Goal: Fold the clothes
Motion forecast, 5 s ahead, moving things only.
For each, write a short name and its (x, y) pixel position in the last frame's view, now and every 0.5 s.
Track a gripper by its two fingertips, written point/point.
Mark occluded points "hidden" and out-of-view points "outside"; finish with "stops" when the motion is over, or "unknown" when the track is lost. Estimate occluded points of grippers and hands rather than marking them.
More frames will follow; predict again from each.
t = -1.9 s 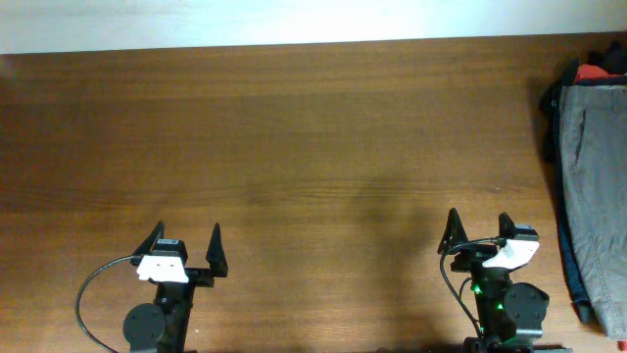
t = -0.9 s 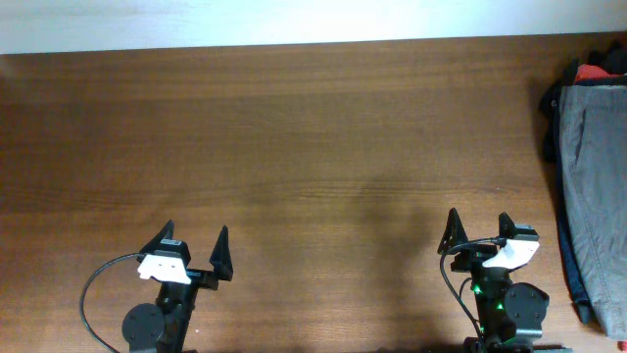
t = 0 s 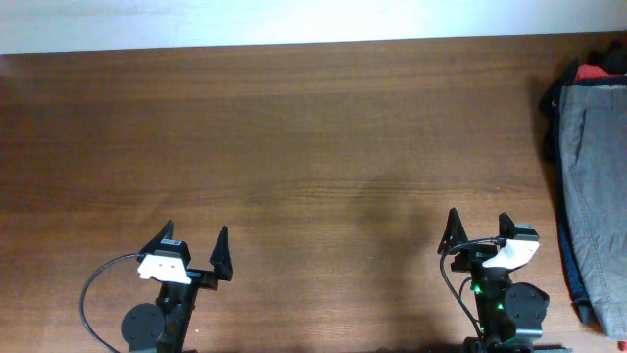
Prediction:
robot's right gripper: (453, 210)/(501, 215) (428, 218)/(466, 213) (426, 224)/(466, 198) (494, 90)/(551, 103) (548, 51)/(599, 70) (559, 84)/(609, 91) (554, 107)/(597, 109) (553, 116)/(583, 117) (575, 115)/(578, 115) (572, 113)/(575, 113) (567, 113)/(576, 113)

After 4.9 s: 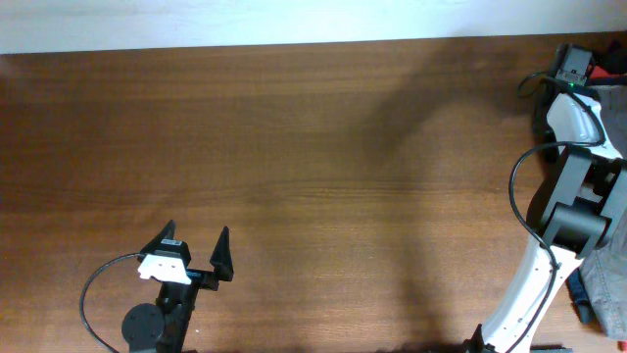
gray shorts: (607, 206) (607, 206) (607, 206) (606, 205) (555, 197) (428, 178) (351, 176) (333, 179) stops
robot's right gripper: (564, 113)/(579, 113) (566, 112)/(579, 113) (574, 108)/(579, 109) (567, 110)/(568, 110) (515, 69)/(515, 69) (319, 104)/(319, 104) (229, 173)/(249, 162) (217, 167)/(245, 149) (335, 124)/(395, 103) (493, 129)/(556, 143) (473, 165)/(520, 185)

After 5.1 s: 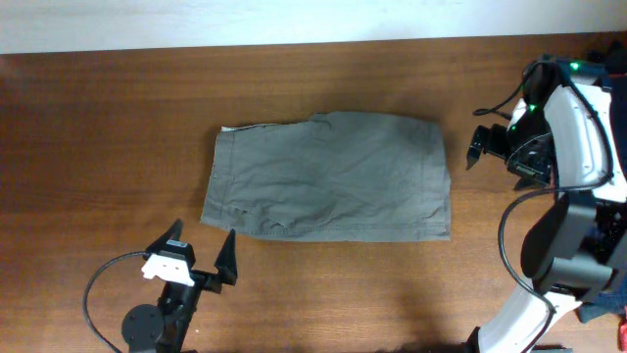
gray shorts: (333, 179) (333, 179) (333, 179) (333, 179) (333, 179) (323, 179) (298, 178) (273, 177) (272, 178) (289, 182) (306, 184)
robot's left gripper: (182, 221)/(232, 231) (180, 212)/(235, 233) (180, 174)/(226, 178) (201, 186)/(239, 184) (203, 190)/(238, 187) (227, 190)/(232, 190) (196, 191)/(197, 191) (160, 164)/(162, 164) (179, 146)/(181, 146) (227, 153)/(229, 154) (265, 148)/(267, 148)
robot's right gripper: (468, 168)/(514, 188) (466, 165)/(511, 187) (466, 165)/(511, 187) (466, 165)/(511, 187) (466, 165)/(511, 187) (466, 165)/(511, 186) (466, 165)/(511, 186) (455, 164)/(501, 183) (408, 167)/(453, 179) (384, 175)/(425, 184) (384, 172)/(426, 180)

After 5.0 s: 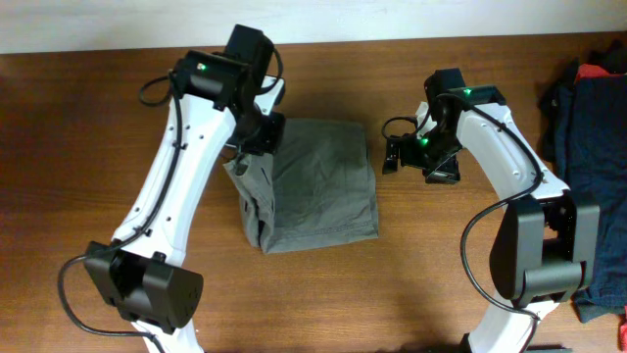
robot's left gripper: (265, 148)/(267, 148) (285, 151)/(287, 151) (307, 156)/(309, 157) (316, 150)/(318, 150) (317, 150)/(320, 151) (312, 147)/(336, 152) (296, 144)/(320, 147) (239, 144)/(268, 141) (230, 144)/(260, 143) (230, 149)/(260, 148) (230, 150)/(260, 149)
robot's right gripper: (384, 172)/(426, 180) (383, 172)/(424, 181) (387, 172)/(429, 180) (387, 172)/(429, 180) (387, 172)/(429, 180) (387, 172)/(429, 179) (384, 173)/(426, 180) (349, 157)/(386, 151) (342, 174)/(367, 169) (353, 172)/(353, 172) (341, 171)/(363, 167)

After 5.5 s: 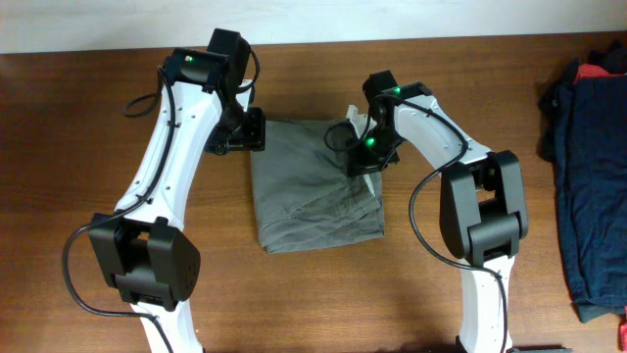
gray shorts: (316, 184) (326, 182) (335, 179) (355, 174) (373, 172) (390, 171) (388, 173) (388, 173) (395, 171) (405, 168) (407, 168)
robot's left gripper: (230, 150)/(260, 149) (230, 150)/(260, 149) (230, 150)/(260, 149) (229, 149)/(259, 148) (229, 148)/(259, 147) (229, 148)/(259, 147) (227, 148)/(260, 147) (221, 154)/(268, 152) (221, 160)/(268, 159) (222, 156)/(269, 155) (236, 149)/(280, 150)
robot's right gripper: (349, 174)/(353, 174) (351, 169)/(351, 169) (368, 155)/(368, 155) (387, 151)/(387, 151) (415, 146)/(416, 146) (426, 155)/(432, 156) (438, 153)/(471, 162) (434, 138)/(435, 138) (418, 140)/(419, 140) (446, 152)/(446, 152) (452, 108)/(502, 121)

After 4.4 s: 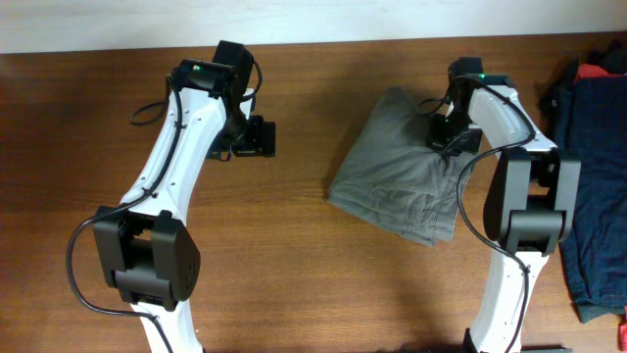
gray shorts: (405, 169) (407, 168) (407, 168) (407, 168) (407, 168) (407, 168) (392, 160) (323, 133) (209, 105) (175, 107) (172, 99)
robot's left gripper: (222, 157)/(269, 155) (227, 154)/(273, 154) (305, 132)/(330, 141) (322, 156)/(355, 168) (338, 158)/(367, 170) (349, 169)/(368, 176) (357, 172)/(357, 172) (273, 135)/(274, 135) (167, 142)/(167, 142) (123, 155)/(123, 154) (107, 158)/(107, 157)
robot's right gripper: (443, 153)/(443, 153) (447, 114)/(491, 126) (456, 109)/(506, 123) (469, 113)/(519, 130) (469, 113)/(519, 129) (469, 113)/(519, 129) (469, 114)/(519, 130) (465, 121)/(514, 137) (464, 121)/(513, 137) (463, 121)/(511, 136) (460, 118)/(507, 134)

